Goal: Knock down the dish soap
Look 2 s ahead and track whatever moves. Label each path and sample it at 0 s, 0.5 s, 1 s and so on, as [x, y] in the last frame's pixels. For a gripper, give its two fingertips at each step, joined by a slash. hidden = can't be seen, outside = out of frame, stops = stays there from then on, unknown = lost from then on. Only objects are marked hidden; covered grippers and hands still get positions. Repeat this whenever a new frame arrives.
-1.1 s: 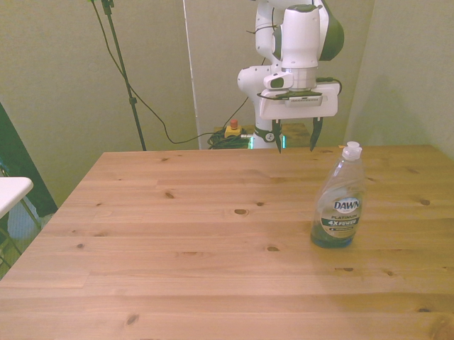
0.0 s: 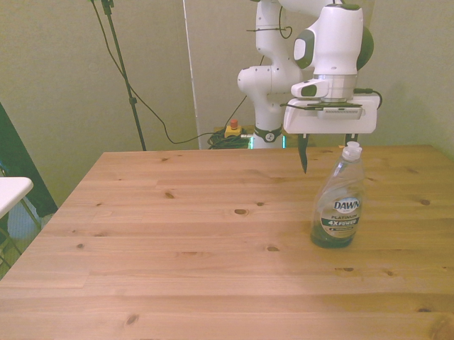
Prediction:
clear Dawn dish soap bottle: [339, 202] [339, 202] [339, 202] [345, 210] [354, 264]
robot gripper: [305, 174]/[346, 173] [318, 184]/[352, 184] [331, 187]/[348, 188] [336, 197]/[339, 197] [348, 222]/[351, 222]

